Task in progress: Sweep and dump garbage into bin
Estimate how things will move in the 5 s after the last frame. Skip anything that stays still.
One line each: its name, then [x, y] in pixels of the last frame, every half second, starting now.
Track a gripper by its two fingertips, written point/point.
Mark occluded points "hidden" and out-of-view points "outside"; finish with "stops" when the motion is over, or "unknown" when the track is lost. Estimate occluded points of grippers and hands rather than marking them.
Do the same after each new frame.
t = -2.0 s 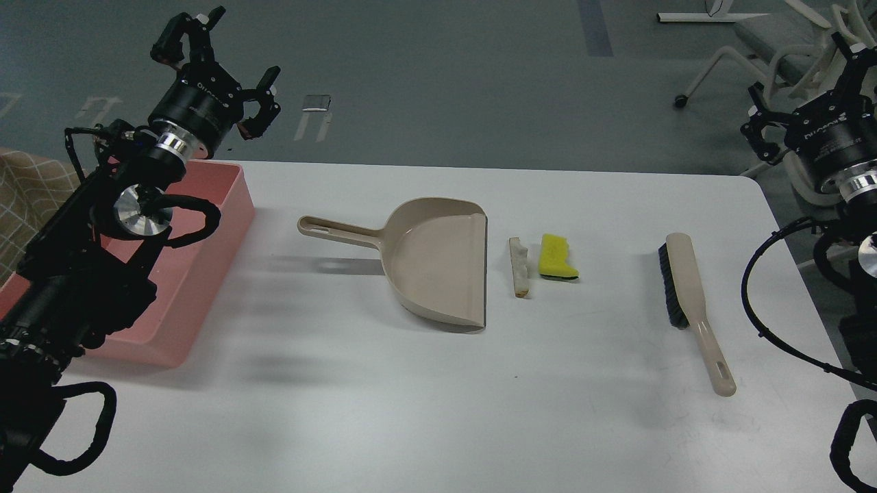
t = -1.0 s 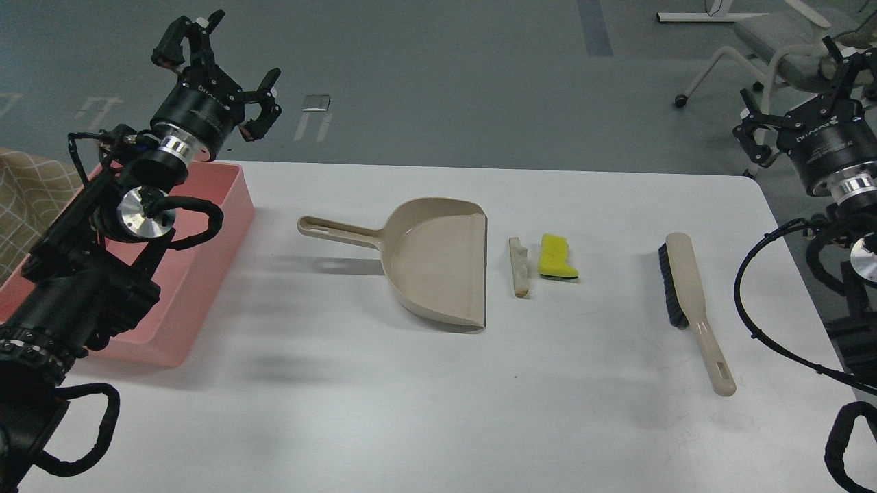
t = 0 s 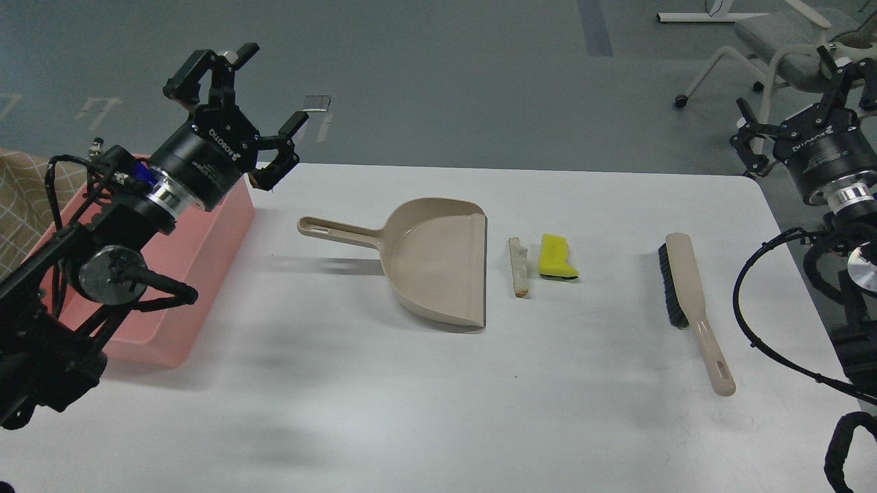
beige dustpan: [419, 256] [419, 256] [419, 256] [419, 256] [419, 256] [420, 255] [427, 241] [424, 222] [423, 238] stops
robot's left gripper: [259, 59]/[304, 121] [333, 202]/[338, 240] [314, 225]/[312, 259] [340, 214]/[336, 248] [342, 214]/[340, 241] [344, 215]/[343, 227] [345, 214]/[345, 214] [338, 182]/[338, 182] [346, 199]/[346, 199] stops
robot's right gripper: [826, 50]/[749, 96] [828, 49]/[750, 96] [838, 53]/[759, 101] [846, 57]/[767, 105] [844, 64]/[766, 111] [843, 68]/[765, 114] [845, 76]/[767, 121] [867, 97]/[815, 157] [795, 214]/[831, 243] [717, 298]/[777, 304] [686, 324]/[723, 331]

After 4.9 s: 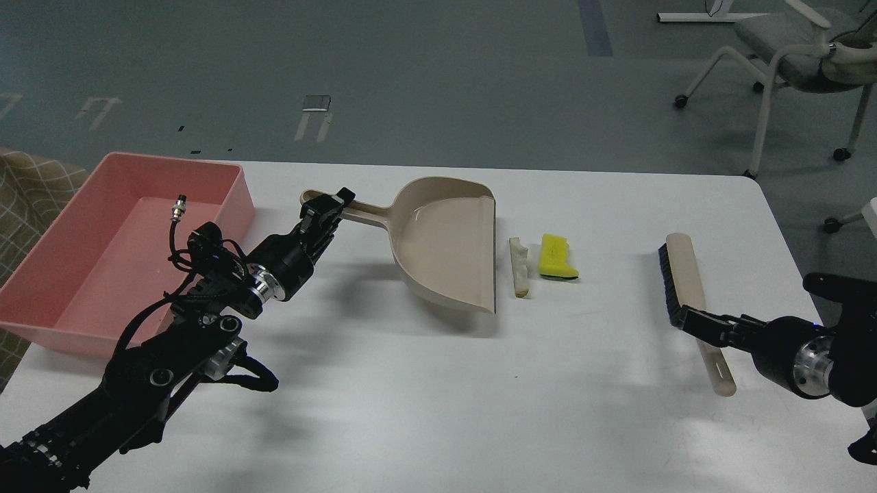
beige dustpan: [426, 237] [425, 234] [423, 240] [423, 251] [428, 254] [428, 245] [421, 226] [405, 206] [397, 191] [356, 155] [288, 119]
beige hand brush: [692, 304] [692, 304] [684, 303] [608, 293] [521, 274] [521, 254] [613, 265] [651, 296] [658, 316] stops
yellow sponge piece: [556, 257] [556, 257] [556, 257] [556, 257] [474, 244] [458, 226] [460, 204] [444, 182] [436, 166] [394, 130] [323, 91]
bread piece: [519, 267] [519, 267] [519, 267] [519, 267] [456, 268] [440, 255] [435, 235] [418, 215] [411, 200] [371, 165] [304, 129]
robot's left gripper: [348, 199]/[348, 199] [347, 197]/[347, 197] [346, 203]/[346, 203] [346, 214]/[346, 214] [351, 218]/[351, 218] [350, 211]/[350, 211] [339, 199]/[339, 199] [316, 183]/[316, 183] [307, 168]/[307, 168] [281, 151]/[281, 151] [177, 111]/[177, 111]
robot's right gripper: [685, 317]/[725, 324] [694, 331]/[706, 333] [690, 334]/[690, 334] [617, 324]/[617, 324] [534, 306]/[534, 306] [505, 280]/[505, 280] [620, 287]/[620, 287] [684, 341]/[684, 341] [659, 337]/[683, 342] [669, 299]/[701, 308] [649, 197]/[678, 229]

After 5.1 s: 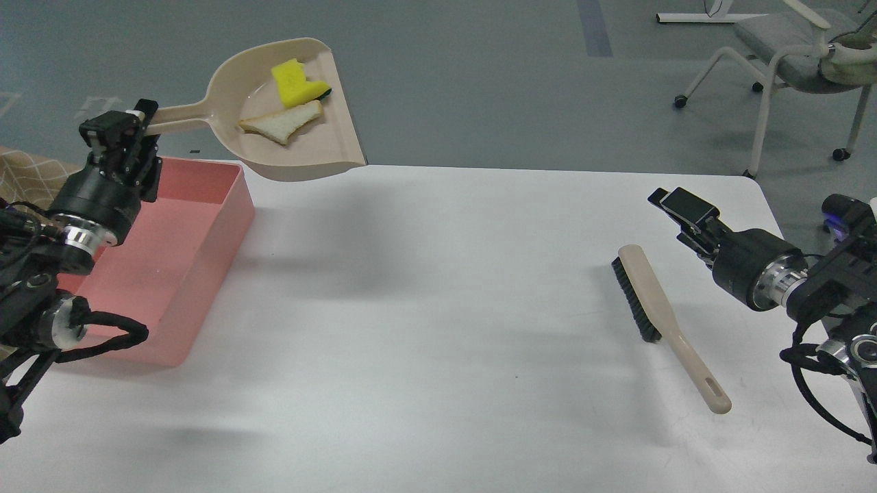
beige dustpan: [266, 112] [128, 122] [70, 153] [59, 171] [44, 193] [52, 171] [118, 93] [320, 145] [449, 244] [446, 249] [445, 256]
yellow sponge piece: [299, 84] [154, 100] [78, 138] [64, 153] [92, 176] [177, 260] [168, 283] stops
bread piece: [282, 123] [148, 139] [89, 171] [69, 191] [59, 213] [153, 252] [168, 275] stops
robot's left gripper: [156, 110]/[156, 110] outside outside outside outside outside outside [194, 106]/[194, 106] [373, 208]/[373, 208] [366, 219]/[366, 219] [366, 219]/[365, 230]
robot's right gripper: [652, 195]/[678, 230] [688, 147]/[681, 199] [736, 66]/[688, 118] [825, 43]/[760, 87] [832, 40]/[764, 84] [837, 43]/[766, 86] [836, 51]/[763, 95] [842, 76]/[769, 117] [841, 97]/[769, 137] stops

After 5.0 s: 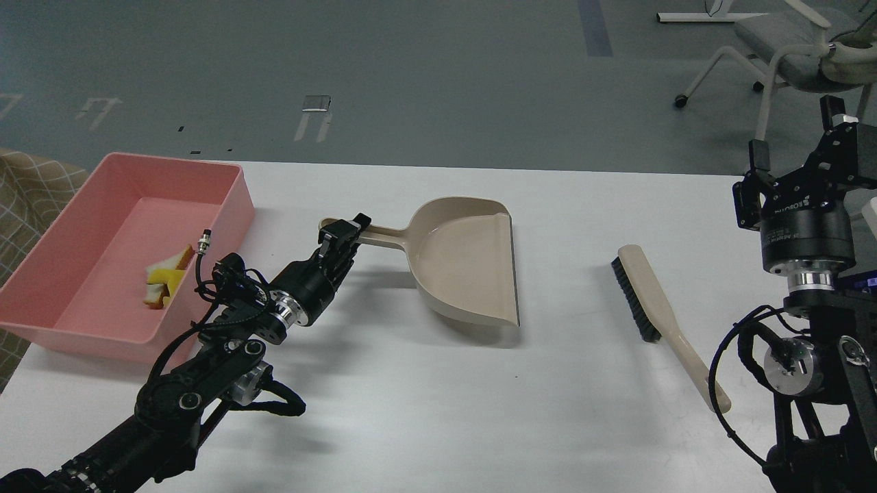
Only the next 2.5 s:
robot's left gripper: [366, 218]/[364, 230] [353, 214]/[349, 244] [311, 177]/[307, 211] [200, 52]/[238, 103] [114, 56]/[180, 100] [144, 62]/[205, 107]
robot's right gripper: [835, 98]/[763, 137] [837, 97]/[765, 136] [838, 98]/[765, 138] [835, 99]/[763, 140] [861, 59]/[782, 103] [809, 77]/[736, 117]

